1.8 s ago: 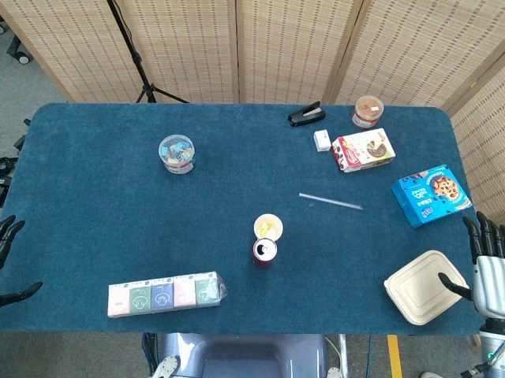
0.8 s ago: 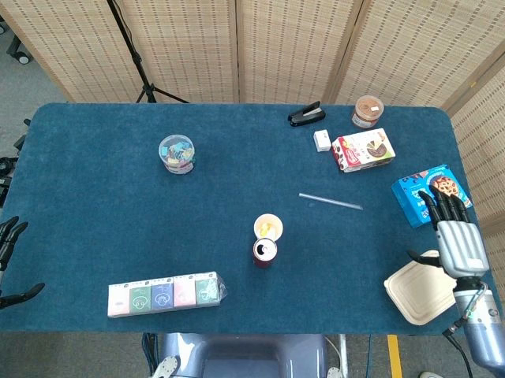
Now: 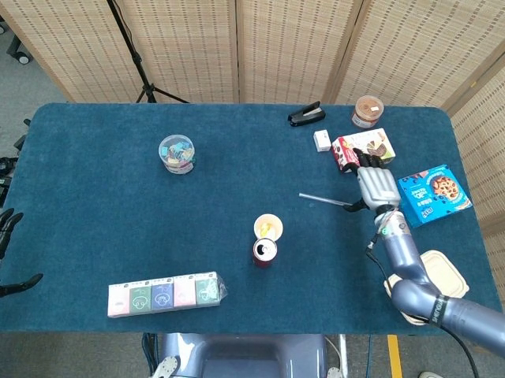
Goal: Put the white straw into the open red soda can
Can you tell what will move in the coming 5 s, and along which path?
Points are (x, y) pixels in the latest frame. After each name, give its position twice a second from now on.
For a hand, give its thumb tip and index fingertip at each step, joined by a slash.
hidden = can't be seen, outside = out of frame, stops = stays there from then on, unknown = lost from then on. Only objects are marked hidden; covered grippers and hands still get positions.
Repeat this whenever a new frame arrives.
white straw: (331, 202) (331, 202) (331, 202) (331, 202) (331, 202) (331, 202) (331, 201) (329, 197) (321, 192) (308, 191) (288, 202)
left robot hand: (43, 275)/(23, 213) (41, 271)/(21, 210) (41, 270)/(20, 209) (39, 269)/(17, 209) (37, 269)/(15, 208) (37, 269)/(14, 208) (37, 269)/(15, 208) (38, 269)/(16, 208) (38, 272)/(17, 210) (38, 274)/(16, 212) (34, 273)/(11, 211)
right robot hand: (344, 206)/(343, 169) (318, 205)/(317, 175) (307, 205)/(307, 181) (305, 204)/(305, 186) (305, 203)/(305, 190) (307, 201)/(306, 193) (308, 201)/(307, 193) (307, 199)/(307, 192) (302, 193)/(302, 185) (291, 188)/(292, 180) (279, 197)/(279, 188)

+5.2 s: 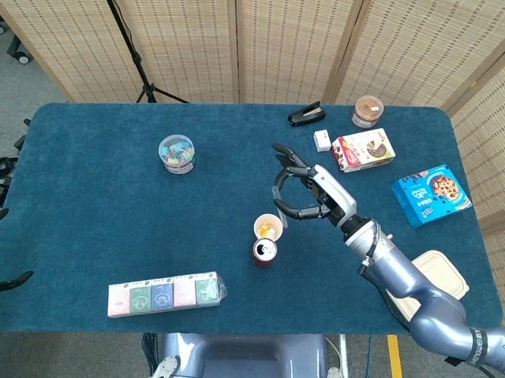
white straw: (280, 208) (264, 232) (256, 236) (253, 240) (252, 239) (251, 238) (250, 237) (250, 237) (252, 238) (255, 241) (258, 246)
right robot hand: (275, 202)/(275, 192) (258, 227)/(257, 218) (249, 229)/(247, 221) (245, 234)/(243, 225) (244, 233)/(242, 224) (241, 232)/(240, 223) (241, 231)/(241, 222) (242, 231)/(241, 222) (244, 233)/(243, 224) (249, 236)/(248, 227) (255, 242)/(254, 233)

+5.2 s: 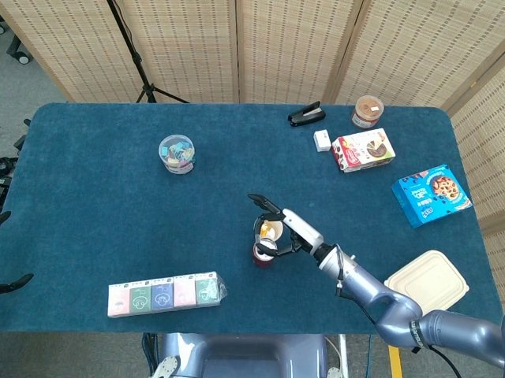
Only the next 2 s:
right robot hand: (257, 245)/(256, 236) (258, 247)/(253, 238) (261, 246)/(249, 228) (286, 240)/(272, 198) (320, 234)/(309, 177)

